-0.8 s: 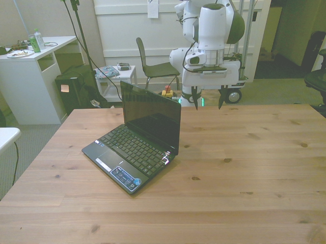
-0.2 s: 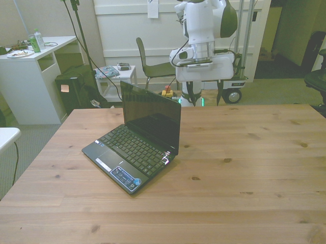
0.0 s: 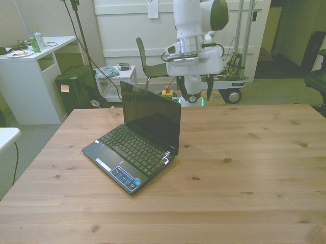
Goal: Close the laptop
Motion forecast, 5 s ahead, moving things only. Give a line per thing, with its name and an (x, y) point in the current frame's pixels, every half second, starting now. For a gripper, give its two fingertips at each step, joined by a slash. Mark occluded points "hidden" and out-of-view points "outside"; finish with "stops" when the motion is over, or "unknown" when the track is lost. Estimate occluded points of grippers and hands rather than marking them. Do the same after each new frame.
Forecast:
black laptop: (137, 139) (137, 139) (137, 139) (137, 139) (137, 139) (136, 139) (134, 141) (132, 145) (129, 150) (128, 153) (128, 156)
robot gripper: (186, 101)/(208, 101) (165, 95)/(182, 96) (156, 94)/(173, 95) (156, 95)/(168, 96) (148, 92)/(154, 92) (137, 90)/(139, 90) (122, 91)/(125, 91) (110, 100)/(112, 100) (100, 110)/(102, 110) (102, 128)/(104, 128) (103, 139)/(105, 139)

